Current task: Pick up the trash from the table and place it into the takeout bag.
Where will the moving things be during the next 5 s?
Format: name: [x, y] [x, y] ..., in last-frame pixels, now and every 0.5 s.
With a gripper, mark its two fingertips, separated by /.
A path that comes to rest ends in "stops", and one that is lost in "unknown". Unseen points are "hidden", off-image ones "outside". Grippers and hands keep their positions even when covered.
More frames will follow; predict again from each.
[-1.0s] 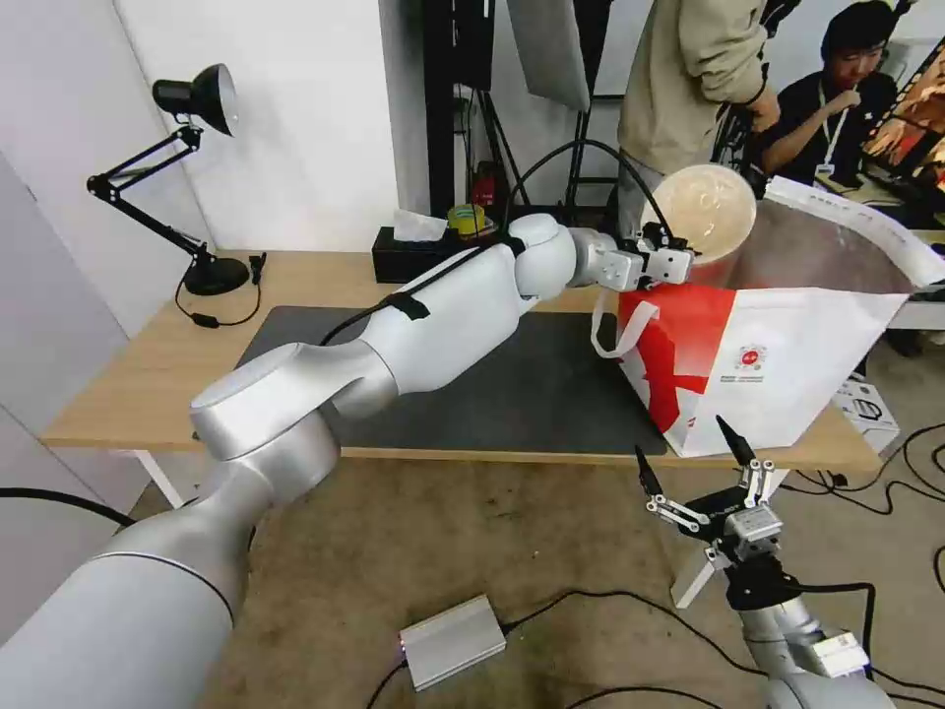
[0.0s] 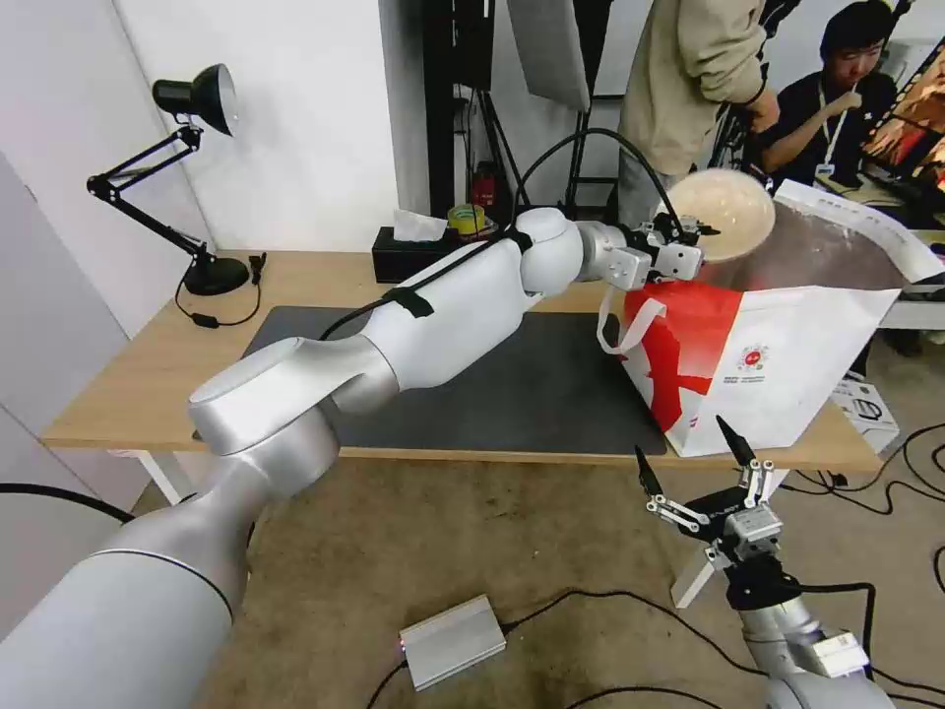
robot's left gripper: [715, 229]/[703, 263] [728, 221]/[701, 284] [731, 210]/[704, 273] [749, 149]/[727, 223] [748, 69]/[755, 150] [598, 89]/[644, 140] [478, 127]/[534, 161] [344, 171]/[408, 202] [233, 243]/[314, 272] [175, 310]/[269, 332] [151, 404]/[252, 418]

